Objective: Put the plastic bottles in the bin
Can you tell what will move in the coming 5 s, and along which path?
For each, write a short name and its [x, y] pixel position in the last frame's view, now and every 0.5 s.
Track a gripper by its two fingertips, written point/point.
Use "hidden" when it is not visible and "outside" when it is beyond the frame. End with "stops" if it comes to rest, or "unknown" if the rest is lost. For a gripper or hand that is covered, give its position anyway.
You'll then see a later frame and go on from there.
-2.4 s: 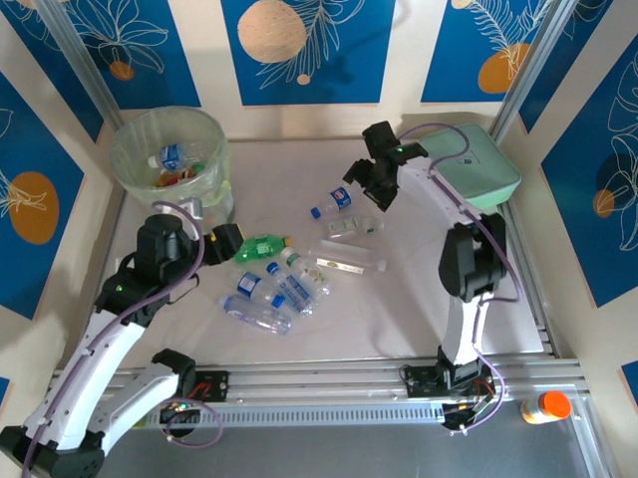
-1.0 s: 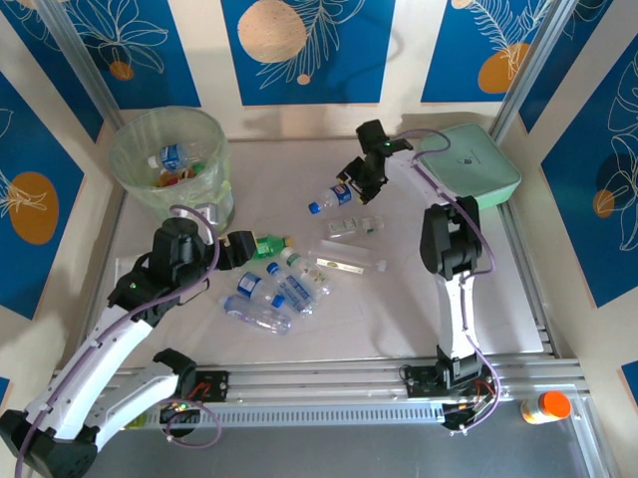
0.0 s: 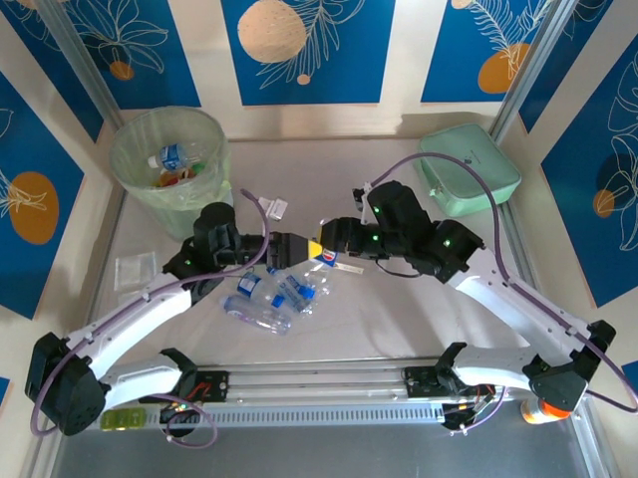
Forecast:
Pepsi bottle with blue cap: [324, 255] [327, 250] [334, 235] [243, 161] [183, 157] [158, 168] [154, 180] stops
robot's left gripper: [314, 249]/[321, 249] [334, 258]/[339, 260] [343, 241]/[351, 244] [224, 147]/[240, 137] [161, 152]/[176, 138] [147, 163]/[167, 152] [138, 170]/[167, 151] [178, 183]/[210, 166] [209, 238]/[242, 226] [232, 233]/[261, 222] [238, 230]/[264, 217]
robot's right gripper: [324, 235]/[341, 239] [335, 235]/[351, 239] [333, 208]/[360, 220] [378, 182]/[408, 200] [359, 200]/[390, 216] [355, 208]/[386, 224] [346, 214]/[377, 227] [324, 228]/[356, 227] [361, 220]/[382, 233] [372, 197]/[385, 223] [367, 214]/[376, 235]

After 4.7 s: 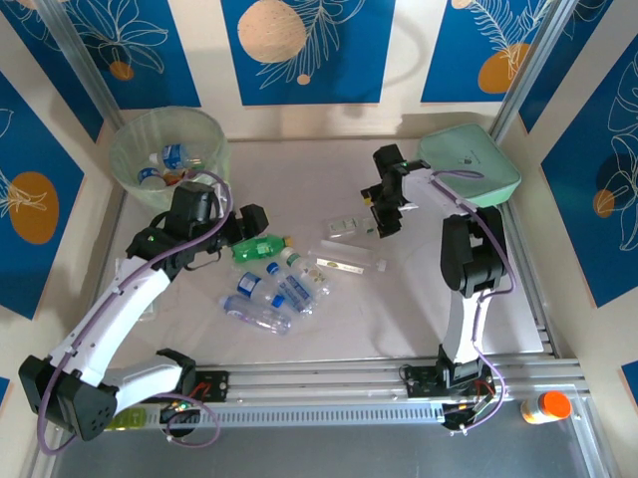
small clear bottle with pale label: [354, 226] [354, 223] [349, 216] [340, 217] [332, 254] [338, 265] [335, 258] [292, 210] [224, 152] [182, 149] [182, 151]
robot's left gripper: [235, 231]/[263, 219] [237, 230]/[264, 217] [234, 231]/[265, 222] [269, 231]/[298, 238] [313, 254]/[337, 270] [330, 255]/[345, 267] [337, 257]/[349, 267] [287, 207]/[304, 210] [195, 142]/[211, 130] [168, 147]/[180, 132] [170, 148]/[181, 133]
robot's right gripper: [370, 206]/[382, 231] [367, 215]/[374, 231] [372, 204]/[376, 214] [350, 192]/[358, 200] [337, 219]/[346, 224] [338, 230]/[348, 235] [336, 224]/[360, 238] [359, 209]/[381, 235] [350, 184]/[368, 216] [352, 178]/[368, 211] [367, 180]/[380, 215]

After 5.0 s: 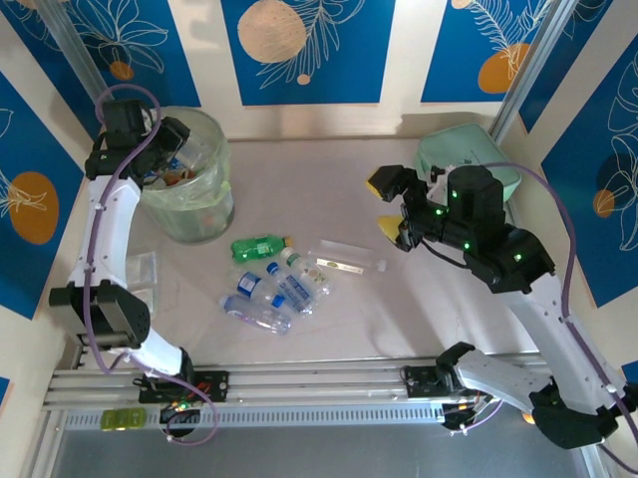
small clear bottle with pale label: [182, 151] [176, 148] [178, 149] [177, 162] [181, 167] stops
clear bottle with white cap and green neck band: [306, 271] [306, 271] [306, 271] [306, 271] [306, 271] [306, 271] [307, 272] [307, 272] [305, 270] [300, 258] [295, 247]
robot's left gripper: [170, 148]/[181, 133] [164, 151]/[168, 134] [174, 153]/[177, 124] [151, 147]/[157, 112] [172, 200]/[195, 172] [179, 265]/[209, 240] [198, 258]/[225, 239] [207, 255]/[233, 238] [212, 255]/[238, 238] [214, 255]/[239, 239] [248, 250]/[271, 239]
robot's right gripper: [368, 181]/[381, 216] [396, 197]/[408, 231] [381, 204]/[399, 232] [384, 206]/[406, 229] [346, 241]/[374, 241] [325, 286]/[348, 274] [307, 276]/[329, 264] [309, 282]/[328, 270] [310, 286]/[329, 273] [313, 284]/[329, 272] [306, 270]/[322, 257]

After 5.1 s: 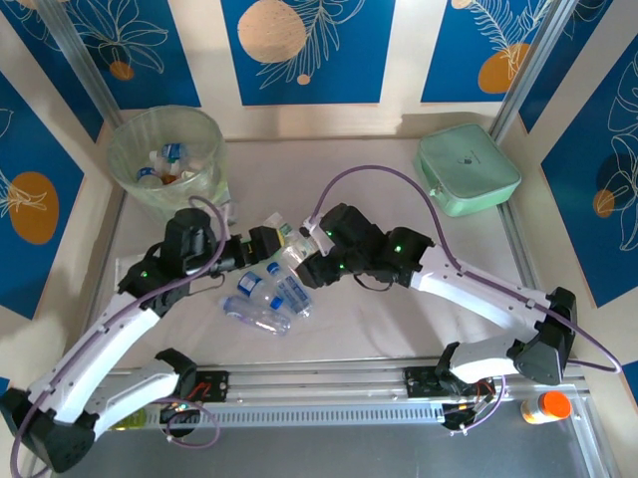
clear bottle with white cap and green neck band: [294, 245] [301, 249] [307, 246] [238, 167] [177, 135] [168, 137] [170, 144] stops
robot's left gripper: [258, 248]/[282, 239] [284, 227]/[298, 224] [296, 221]/[305, 220] [215, 140]/[224, 133] [137, 133]/[137, 120] [141, 144]/[141, 131] [151, 152]/[154, 125] [125, 139]/[134, 107] [180, 248]/[196, 219] [178, 298]/[195, 267] [176, 297]/[194, 267]
robot's right gripper: [304, 269]/[319, 256] [307, 272]/[323, 259] [311, 274]/[338, 253] [340, 259]/[368, 241] [339, 253]/[366, 240] [327, 251]/[355, 239] [323, 251]/[351, 239] [324, 255]/[352, 241] [311, 274]/[337, 259] [294, 294]/[318, 274] [294, 307]/[314, 286]

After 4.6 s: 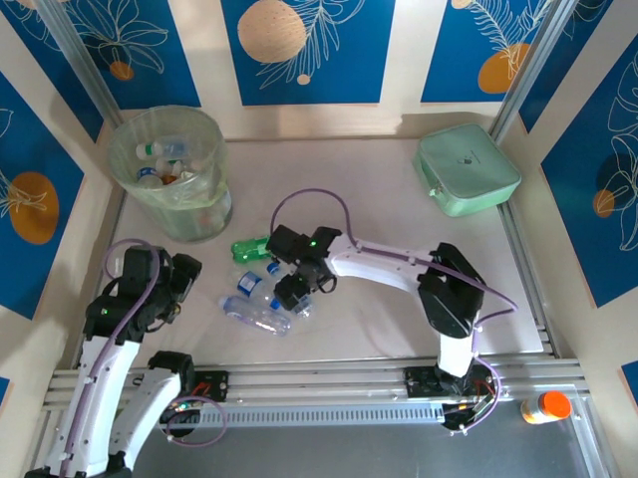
water bottle with blue cap and light blue label: [291, 290] [291, 290] [294, 273] [297, 257] [300, 244] [305, 243] [257, 206] [172, 146] [147, 163] [158, 171] [164, 171]
robot's left gripper: [177, 298]/[194, 268] [176, 296]/[194, 266] [189, 276]/[209, 252] [241, 244]/[258, 239] [293, 243]/[304, 246] [306, 237]/[309, 240] [266, 189]/[271, 187] [165, 141]/[170, 126] [132, 170]/[139, 153] [135, 173]/[146, 148] [126, 164]/[137, 141]
robot's right gripper: [292, 298]/[316, 278] [295, 306]/[313, 287] [302, 298]/[317, 283] [307, 266]/[317, 262] [305, 263]/[307, 261] [311, 263]/[312, 260] [333, 253]/[340, 248] [344, 244]/[363, 243] stops

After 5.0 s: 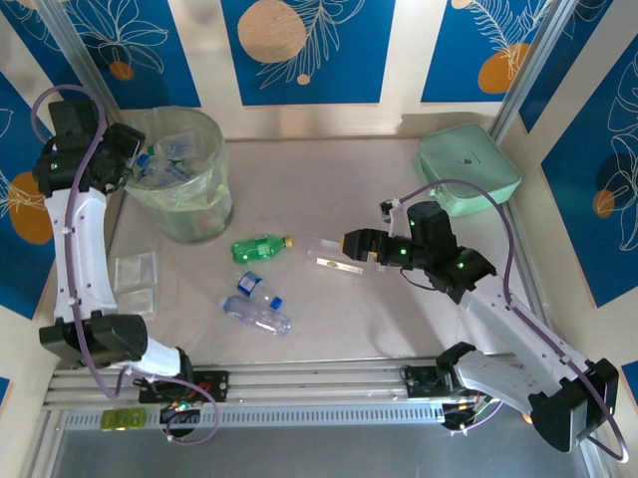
square clear bottle with cream label: [346, 258] [346, 258] [346, 258] [345, 260] [343, 269] [340, 275] [333, 259] [320, 245] [315, 247] [296, 237] [249, 204]
robot's left gripper: [127, 164]/[137, 141] [203, 224]/[220, 206] [199, 252]/[219, 235] [202, 247]/[222, 231] [205, 246]/[225, 231] [207, 247]/[227, 233] [215, 243]/[238, 228] [267, 226]/[284, 229] [309, 227]/[314, 235] [309, 226]/[313, 230] [221, 165]/[232, 155]
robot's right gripper: [342, 242]/[366, 245] [326, 252]/[354, 247] [319, 240]/[351, 232] [332, 245]/[363, 241] [325, 270]/[356, 261] [333, 287]/[357, 271] [331, 273]/[347, 264] [318, 255]/[325, 250] [312, 264]/[314, 259] [316, 269]/[321, 257] [336, 257]/[349, 246]

